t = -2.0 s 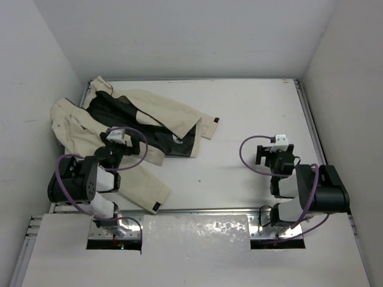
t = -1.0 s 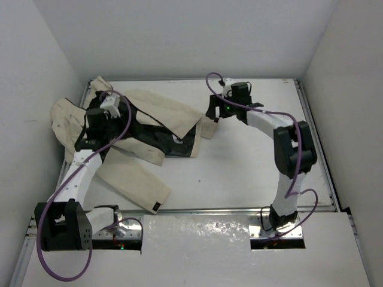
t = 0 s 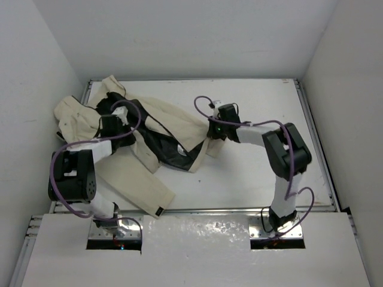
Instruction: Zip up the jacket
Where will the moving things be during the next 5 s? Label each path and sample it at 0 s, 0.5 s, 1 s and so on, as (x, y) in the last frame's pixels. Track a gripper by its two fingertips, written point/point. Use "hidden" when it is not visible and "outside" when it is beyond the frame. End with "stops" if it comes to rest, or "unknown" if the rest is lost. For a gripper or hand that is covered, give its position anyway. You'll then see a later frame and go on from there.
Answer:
beige jacket with black lining: (133, 141) (177, 133) (201, 131) (206, 131) stops
robot's left gripper: (133, 139)/(135, 139) (182, 121)/(182, 121) (181, 131)/(192, 141) (155, 125)/(172, 138) (154, 126)/(168, 140) (158, 139)/(170, 151) (160, 140)/(170, 150) (173, 148)/(185, 157) (184, 147)/(187, 150) (182, 144)/(188, 148) (185, 145)/(187, 147)
robot's right gripper: (209, 135)/(209, 135) (241, 160)/(244, 160) (243, 143)/(255, 143) (208, 155)/(216, 155) (203, 162)/(210, 163) (202, 156)/(205, 156) (199, 154)/(199, 154) (190, 142)/(190, 142) (186, 140)/(186, 140) (186, 140)/(186, 140) (181, 140)/(181, 140)

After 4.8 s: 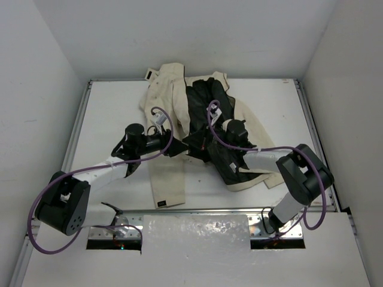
robot's right gripper: (183, 139)/(183, 139) (181, 140)/(181, 140) (181, 142)/(181, 142) (180, 144)/(184, 141) (227, 145)/(235, 143) (241, 167)/(254, 166) (239, 168)/(252, 165) (240, 166)/(241, 166) (241, 158)/(241, 158) (225, 150)/(225, 150) (221, 166)/(221, 166)

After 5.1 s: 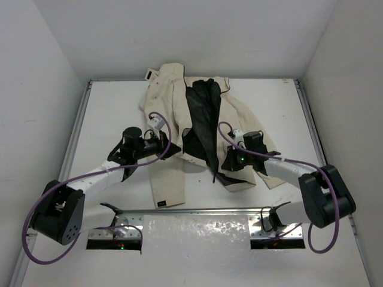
beige jacket with black lining: (205, 132) (205, 132) (205, 132) (204, 133) (198, 138) (197, 140) stops
robot's left gripper: (180, 148)/(181, 148) (179, 149)/(180, 149) (179, 149)/(179, 149) (181, 150)/(182, 151) (187, 139)/(188, 140) stops
robot's right gripper: (221, 167)/(222, 167) (217, 167)/(222, 166) (218, 168)/(219, 168) (211, 156)/(211, 156) (206, 153)/(206, 152) (201, 146)/(201, 146) stops

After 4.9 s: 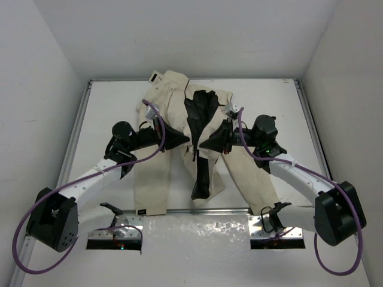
robot's left gripper: (189, 138)/(190, 138) (190, 138)/(190, 139) (191, 141)/(191, 142) (191, 145)/(191, 146) (191, 143)/(191, 144) (191, 144)/(191, 145) (190, 143)/(190, 144) (188, 150)/(189, 150) (189, 152)/(189, 153) (190, 153)/(191, 154) (191, 155)/(191, 155)
robot's right gripper: (199, 144)/(199, 144) (199, 143)/(199, 143) (198, 143)/(198, 142) (197, 141)/(197, 141) (197, 136)/(197, 136) (198, 135)/(198, 135) (197, 134)/(198, 132) (205, 135)/(209, 131) (195, 170)/(195, 170) (192, 173)/(192, 173) (194, 170)/(194, 170)

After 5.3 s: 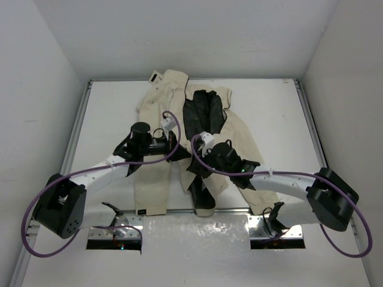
robot's right gripper: (189, 169)/(189, 169) (194, 154)/(194, 154) (192, 140)/(192, 140) (198, 151)/(200, 150) (198, 172)/(199, 172) (194, 165)/(194, 165) (188, 163)/(188, 163) (193, 139)/(193, 139) (199, 136)/(206, 135) (200, 147)/(207, 144) (195, 154)/(200, 151)

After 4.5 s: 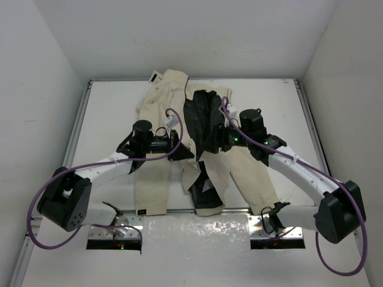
robot's left gripper: (194, 155)/(194, 156) (193, 159)/(193, 160) (191, 159)/(193, 162) (185, 141)/(187, 154) (194, 170)/(194, 175) (189, 157)/(190, 161) (190, 158)/(190, 160) (195, 158)/(195, 160) (197, 159)/(197, 160) (197, 161)/(197, 162) (195, 173)/(194, 174)
robot's right gripper: (200, 147)/(207, 144) (195, 154)/(200, 151) (193, 155)/(194, 155) (193, 154)/(193, 154) (193, 152)/(193, 152) (192, 151)/(192, 151) (192, 151)/(192, 151) (192, 151)/(192, 151) (192, 151)/(192, 151) (195, 150)/(195, 150) (200, 147)/(200, 147)

